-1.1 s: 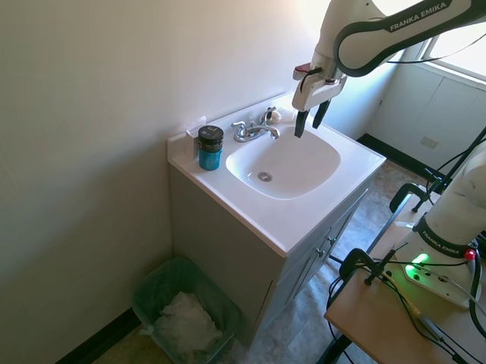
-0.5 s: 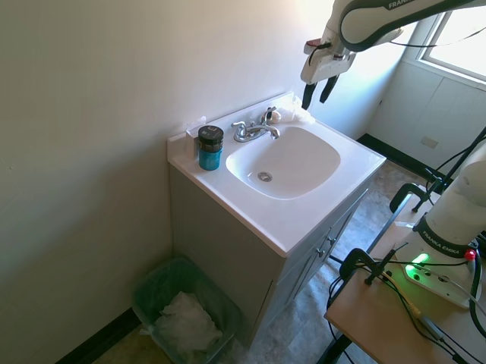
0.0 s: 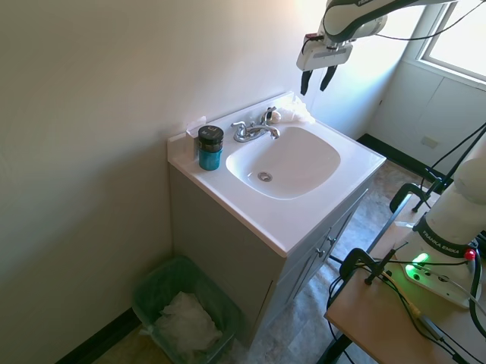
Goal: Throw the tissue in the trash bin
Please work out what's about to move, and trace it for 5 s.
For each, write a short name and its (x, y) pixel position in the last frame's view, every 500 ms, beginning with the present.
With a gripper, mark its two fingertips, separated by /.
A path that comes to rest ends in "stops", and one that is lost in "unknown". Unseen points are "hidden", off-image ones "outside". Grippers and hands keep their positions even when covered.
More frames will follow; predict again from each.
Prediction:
crumpled white tissue: (297, 113) (297, 113) (297, 113) (297, 113) (297, 113) (295, 110) (288, 100) (259, 110) (223, 148) (200, 197) (188, 237)
gripper: (322, 88)/(304, 92) (317, 100)/(299, 104) (312, 110)/(295, 113) (312, 116)/(296, 118) (309, 118)/(299, 119) (306, 115)/(303, 116) (303, 97)/(303, 97) (270, 94)/(270, 94) (233, 138)/(233, 138) (205, 193)/(205, 193) (194, 219)/(194, 220)

